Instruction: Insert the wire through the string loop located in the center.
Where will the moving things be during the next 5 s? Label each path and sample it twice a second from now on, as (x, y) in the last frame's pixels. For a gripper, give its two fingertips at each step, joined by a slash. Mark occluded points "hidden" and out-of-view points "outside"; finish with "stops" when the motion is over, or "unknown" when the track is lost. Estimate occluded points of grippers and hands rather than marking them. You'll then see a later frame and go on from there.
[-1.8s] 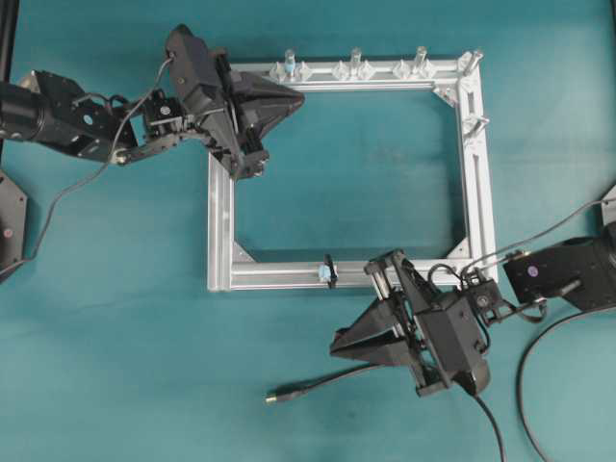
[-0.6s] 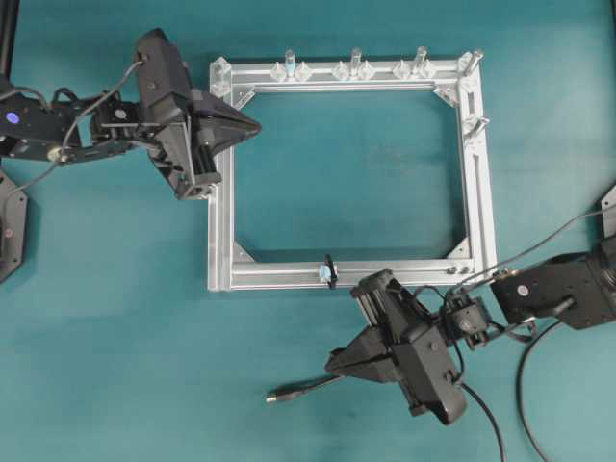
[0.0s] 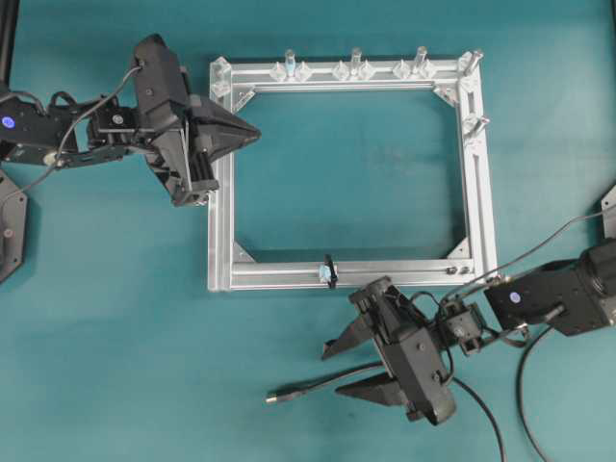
black USB wire: (459, 383) (459, 383) (460, 382) (460, 382) (461, 381) (466, 378) (475, 372) (479, 370) (489, 362) (501, 349) (514, 335)
robot's left gripper: (255, 131)/(256, 137) (255, 132)/(256, 138) (251, 135)/(253, 141) (249, 136)/(251, 142) (250, 141)/(252, 147) (250, 142)/(252, 148) (251, 142)/(252, 148) (248, 144)/(249, 150) (245, 146)/(246, 152) (242, 148)/(244, 153) (240, 149)/(242, 154)
robot's right gripper: (342, 404)/(323, 361) (335, 412)/(316, 369) (331, 412)/(315, 372) (328, 400)/(322, 385) (331, 393)/(328, 385) (332, 393)/(329, 385) (344, 388)/(341, 379) (347, 385)/(344, 376) (360, 369)/(357, 360) (386, 317)/(385, 308) (409, 269)/(408, 260)

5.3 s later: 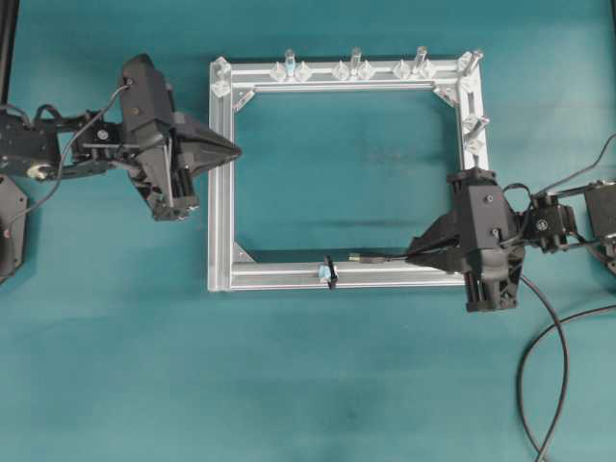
black USB wire: (514, 332) (514, 332) (514, 332) (509, 333) (494, 334) (480, 334) (472, 334) stops
robot's left gripper: (236, 149)/(237, 155) (229, 149)/(230, 154) (229, 149)/(230, 154) (229, 149)/(230, 154) (229, 149)/(230, 154) (229, 149)/(230, 155) (229, 149)/(230, 154) (229, 149)/(230, 155) (227, 170)/(229, 176) (226, 160)/(234, 218) (277, 205)/(275, 267)
robot's right gripper: (408, 263)/(408, 255) (408, 263)/(408, 255) (408, 263)/(408, 255) (406, 264)/(405, 256) (375, 269)/(374, 261) (346, 273)/(346, 265) (338, 274)/(338, 266) stops

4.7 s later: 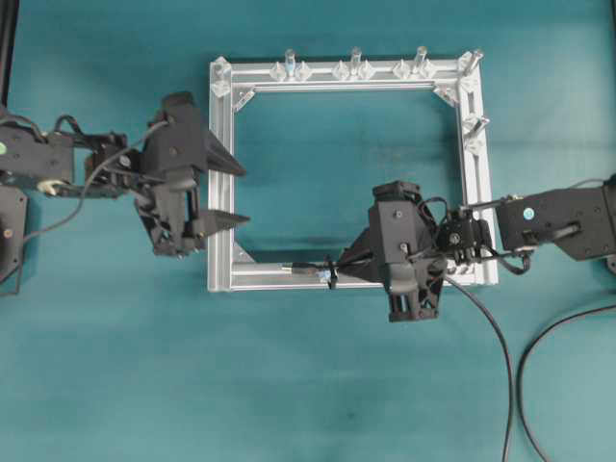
black USB wire: (469, 334) (469, 334) (469, 334) (469, 334) (468, 334) (467, 334) (467, 334) (467, 334) (466, 334) (461, 335) (438, 334)
robot's left gripper: (242, 167)/(246, 227) (292, 227)/(288, 289) (317, 238)/(312, 300) (310, 239)/(305, 300) (310, 239)/(307, 298) (310, 252)/(308, 289) (309, 261)/(308, 276) (309, 261)/(308, 275) (309, 261)/(308, 275) (307, 261)/(306, 276) (259, 257)/(258, 270)
robot's right gripper: (338, 274)/(338, 266) (338, 272)/(338, 264) (338, 272)/(337, 263) (337, 272)/(337, 263) (337, 271)/(336, 263) (336, 271)/(335, 263) (335, 271)/(335, 262) (335, 271)/(335, 262) (339, 291)/(338, 243) (343, 288)/(341, 241) (348, 287)/(346, 241)

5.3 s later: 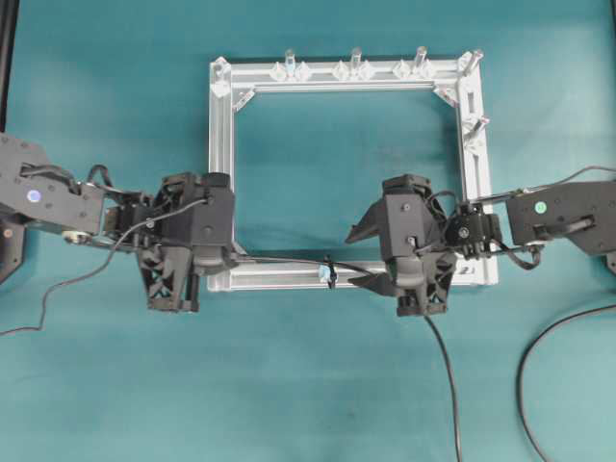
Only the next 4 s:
black USB wire: (423, 334) (412, 333) (398, 331) (391, 334) (390, 336) (390, 337) stops
robot's left gripper: (234, 254)/(233, 267) (213, 254)/(213, 266) (183, 255)/(182, 267) (165, 268)/(164, 280) (164, 270)/(163, 281) (165, 278)/(163, 290) (169, 283)/(167, 294) (172, 264)/(166, 311) (170, 265)/(165, 306)

